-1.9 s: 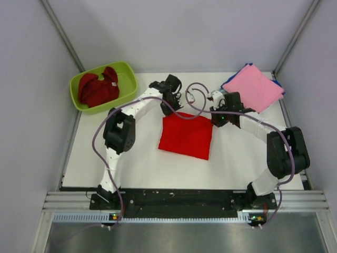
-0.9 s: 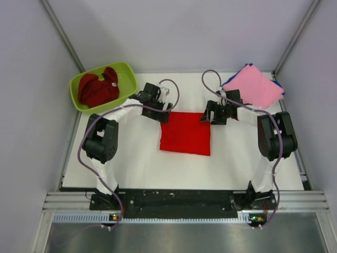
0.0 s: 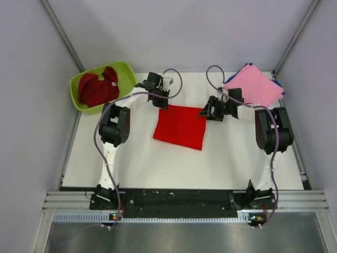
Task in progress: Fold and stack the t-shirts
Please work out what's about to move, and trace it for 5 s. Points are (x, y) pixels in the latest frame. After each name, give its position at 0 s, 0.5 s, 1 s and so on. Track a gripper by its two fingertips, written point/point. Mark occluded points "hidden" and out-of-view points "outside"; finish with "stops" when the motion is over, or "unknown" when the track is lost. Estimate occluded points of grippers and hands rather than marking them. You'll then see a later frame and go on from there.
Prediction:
folded bright red t-shirt: (181, 126) (181, 125) (180, 124) (191, 108) (203, 89) (221, 78) (232, 74) (246, 66) (252, 83) (256, 90) (258, 92)
robot's left gripper: (168, 109)/(168, 109) (169, 108)/(169, 108) (158, 101)/(168, 104) (143, 90)/(155, 95) (142, 97)/(154, 103) (142, 97)/(154, 104) (142, 99)/(153, 105) (142, 99)/(153, 106) (142, 99)/(153, 106) (142, 98)/(154, 104) (142, 96)/(154, 103)
robot's right gripper: (199, 115)/(207, 119) (196, 114)/(199, 116) (197, 115)/(197, 115) (205, 96)/(205, 96) (215, 76)/(215, 77) (231, 62)/(232, 63) (245, 59)/(246, 59) (255, 48)/(255, 48) (267, 76)/(267, 76) (277, 94)/(278, 94) (283, 91)/(293, 100)

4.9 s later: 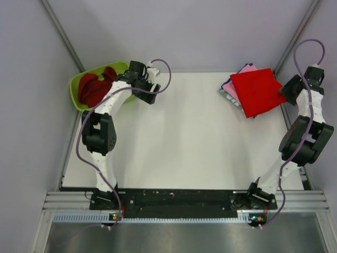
robot's left gripper: (143, 96)/(154, 103) (141, 97)/(152, 104) (141, 97)/(152, 104) (141, 98)/(152, 105) (141, 97)/(152, 104) (141, 98)/(152, 105) (141, 99)/(152, 106) (142, 99)/(153, 107) (142, 101)/(152, 108) stops
robot's right gripper: (280, 93)/(287, 100) (250, 74)/(265, 75) (232, 80)/(243, 76) (237, 75)/(238, 75) (232, 72)/(232, 72) (228, 75)/(237, 68) (243, 69)/(260, 66) (278, 94)/(289, 104) (279, 98)/(281, 102) (279, 98)/(283, 110) (279, 99)/(278, 110)

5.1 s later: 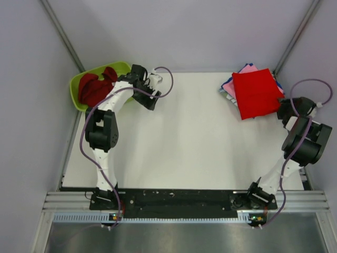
folded bright red t-shirt: (257, 93) (257, 93) (257, 93) (256, 92) (254, 85) (251, 84) (248, 82) (245, 81) (250, 82) (253, 84) (254, 84)
robot's right gripper: (279, 99)/(278, 108) (279, 101)/(279, 105) (280, 103)/(280, 104) (282, 94)/(282, 94) (275, 67)/(276, 67) (243, 45)/(243, 46) (243, 49)/(243, 49) (270, 81)/(270, 82) (276, 68)/(276, 68) (279, 77)/(281, 80) (278, 79)/(290, 85)

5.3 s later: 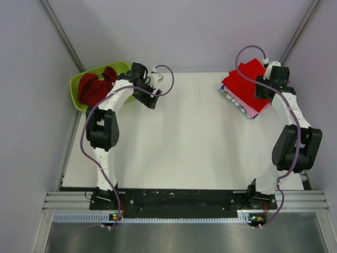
robot's left gripper: (144, 101)/(154, 108) (145, 101)/(155, 108) (145, 101)/(155, 108) (145, 101)/(155, 109) (145, 102)/(154, 109) (145, 103)/(154, 110) (145, 103)/(154, 111) (145, 103)/(154, 111) (143, 104)/(153, 112) (132, 101)/(145, 109) (117, 118)/(133, 122)
robot's right gripper: (258, 94)/(268, 94) (253, 108)/(265, 110) (255, 111)/(263, 112) (260, 108)/(261, 109) (260, 108)/(260, 108) (255, 113)/(257, 113) (255, 103)/(264, 107) (275, 89)/(276, 90) (284, 90)/(284, 90) (264, 78)/(281, 87) (250, 120)/(267, 128)

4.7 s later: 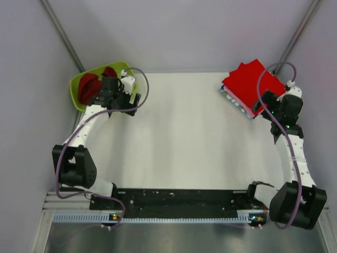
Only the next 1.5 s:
robot's left gripper: (121, 103)/(137, 110) (119, 127)/(134, 130) (117, 121)/(133, 124) unknown
robot's right gripper: (256, 103)/(273, 111) (249, 125)/(265, 132) (250, 124)/(266, 131) unknown

